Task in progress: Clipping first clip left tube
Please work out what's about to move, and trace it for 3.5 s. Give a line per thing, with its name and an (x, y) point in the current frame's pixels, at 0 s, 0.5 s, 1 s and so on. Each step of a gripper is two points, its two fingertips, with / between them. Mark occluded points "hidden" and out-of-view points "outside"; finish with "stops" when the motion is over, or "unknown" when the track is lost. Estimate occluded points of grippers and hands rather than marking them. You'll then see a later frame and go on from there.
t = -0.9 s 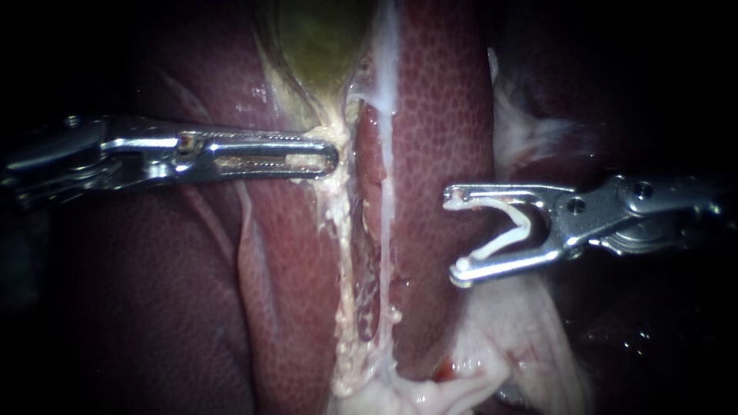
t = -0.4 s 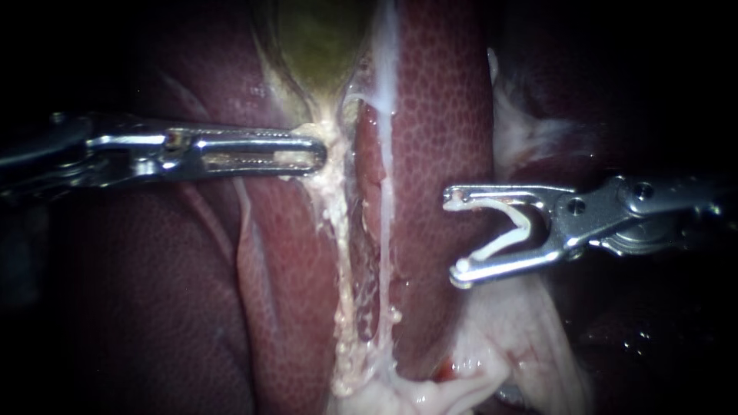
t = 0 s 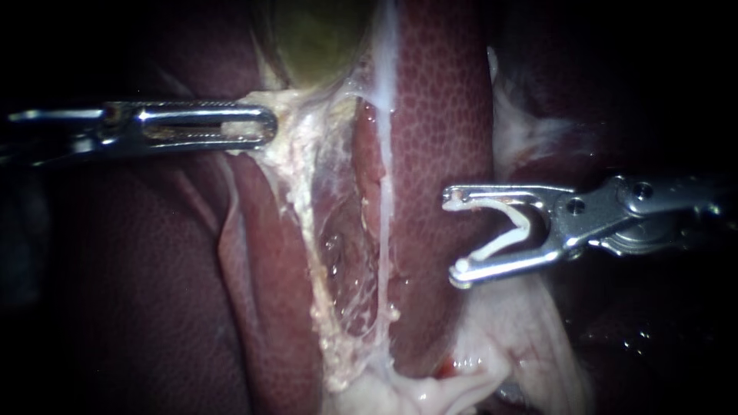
white surgical clip: (494, 232) (485, 231) (424, 246) (362, 262) (343, 274) (331, 285) (322, 299) (319, 311)
right gripper: (445, 195)/(453, 278) (438, 194)/(445, 277) (382, 212)/(385, 288) (325, 229)/(325, 300) (303, 242)/(303, 312) (295, 252)/(295, 323) (285, 270)/(291, 337) (280, 289)/(292, 352)

